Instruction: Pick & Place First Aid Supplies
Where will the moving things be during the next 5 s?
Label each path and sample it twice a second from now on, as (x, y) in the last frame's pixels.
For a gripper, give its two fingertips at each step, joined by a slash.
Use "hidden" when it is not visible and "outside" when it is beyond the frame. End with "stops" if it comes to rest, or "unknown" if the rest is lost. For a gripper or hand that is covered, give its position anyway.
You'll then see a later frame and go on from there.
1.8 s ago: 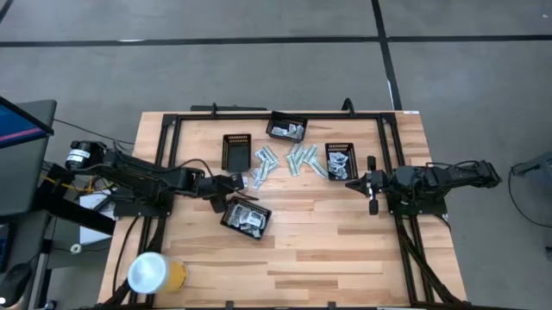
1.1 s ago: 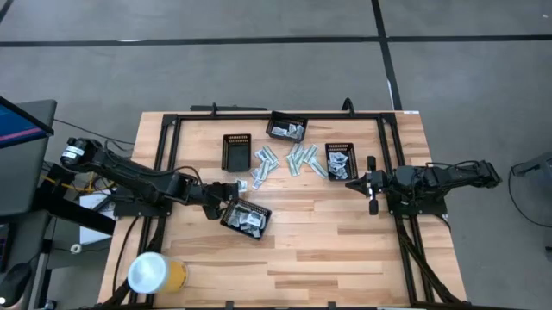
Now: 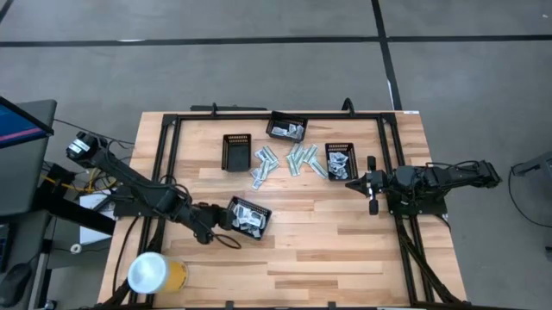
robot's left gripper: (236, 217)/(236, 217) (235, 221)/(235, 221) (236, 219)/(233, 218) (247, 233)/(244, 235) (254, 204)/(253, 209) (258, 173)/(257, 178) (258, 159)/(258, 164) (259, 144)/(261, 149) (259, 150)/(261, 154) (257, 175)/(258, 179) (257, 173)/(257, 177)

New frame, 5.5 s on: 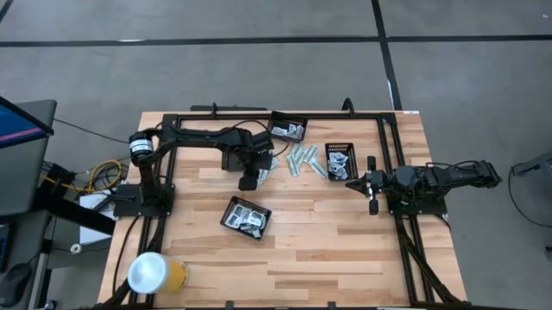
robot's left gripper: (258, 175)/(257, 179) (264, 175)/(263, 179) (266, 174)/(265, 179) (263, 175)/(261, 183) (264, 173)/(262, 181) (264, 174)/(262, 183) (264, 174)/(262, 181) (263, 176)/(262, 179) (263, 176)/(263, 176) (264, 169)/(264, 169) (264, 158)/(264, 159)

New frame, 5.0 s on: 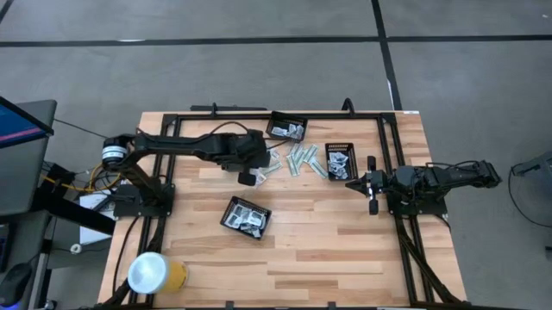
robot's left gripper: (264, 158)/(264, 159) (251, 148)/(251, 148) (235, 152)/(235, 152) (236, 149)/(236, 150) (238, 151)/(238, 152) (239, 149)/(240, 155) (253, 166)/(252, 172) (260, 178)/(258, 183) (259, 183)/(257, 188) stops

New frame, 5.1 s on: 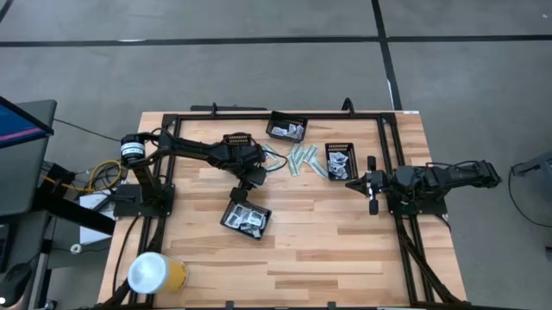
small white sachet: (258, 181) (258, 181) (258, 181) hidden hidden (273, 160) (275, 136) (278, 127) (280, 125) (284, 115) (284, 98)
robot's left gripper: (258, 183)/(256, 188) (258, 185)/(255, 189) (257, 186)/(256, 189) (257, 187)/(257, 187) (264, 176)/(264, 176) (270, 162)/(270, 162) (272, 140)/(272, 141) (275, 133)/(275, 133) (278, 133)/(278, 133) (283, 122)/(283, 122) (285, 105)/(285, 105)
robot's right gripper: (345, 185)/(345, 185) (345, 185)/(345, 185) (345, 185)/(345, 185) (345, 185)/(345, 185) (345, 185)/(345, 185) (345, 185)/(345, 185) (345, 185)/(345, 185) (347, 170)/(347, 170) (348, 164)/(348, 164) (359, 147)/(359, 146) (356, 145)/(356, 144)

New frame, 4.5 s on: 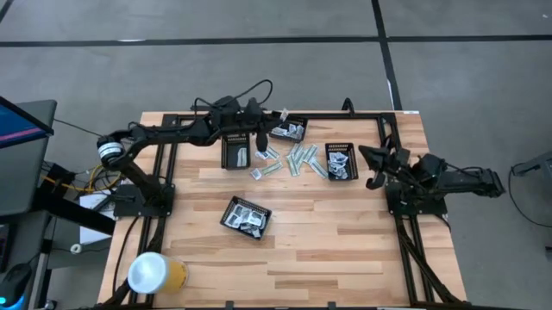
small white sachet: (284, 115) (284, 98) (285, 111) (284, 126) stops
robot's left gripper: (283, 122)/(283, 122) (285, 105)/(285, 105) (284, 118)/(284, 118) (283, 116)/(284, 119) (279, 121)/(280, 124) (263, 147)/(263, 150) (262, 160)/(260, 166) (256, 171)/(252, 179) (255, 169)/(252, 178) (258, 171)/(251, 182) (257, 175)/(249, 184)

